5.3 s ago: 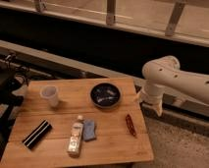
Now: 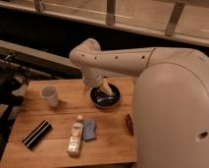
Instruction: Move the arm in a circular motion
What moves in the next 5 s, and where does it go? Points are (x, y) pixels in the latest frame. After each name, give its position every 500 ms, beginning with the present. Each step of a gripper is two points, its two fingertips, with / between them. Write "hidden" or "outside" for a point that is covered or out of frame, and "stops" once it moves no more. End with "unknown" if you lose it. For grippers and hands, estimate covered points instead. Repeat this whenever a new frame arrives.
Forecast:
robot's right gripper: (88, 95)/(110, 95) (87, 96)/(110, 95) (89, 91)/(112, 91) (106, 82)/(128, 85) (104, 85)/(127, 88) (90, 87)/(113, 88) (83, 94)/(106, 94) (86, 96)/(110, 97) (86, 96)/(110, 97) (88, 97)/(112, 99) (90, 92)/(114, 93)

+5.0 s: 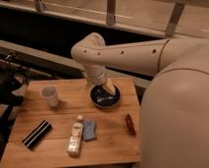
robot's right gripper: (90, 92)/(114, 93) (107, 81)/(129, 86) (121, 84)/(143, 92) (112, 85)/(135, 91) (94, 85)/(117, 89) (87, 90)/(110, 93) (82, 90)/(105, 93) (86, 94)/(109, 97) (90, 89)/(113, 92) (107, 85)/(129, 91) (121, 89)/(143, 98)

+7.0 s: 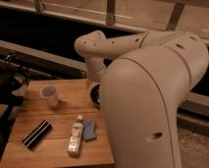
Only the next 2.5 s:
robot's right gripper: (91, 91)/(113, 94) (86, 93)/(109, 95) (83, 98)/(107, 95) (94, 91)/(118, 90) (109, 87)/(132, 89) (111, 88)/(134, 92)

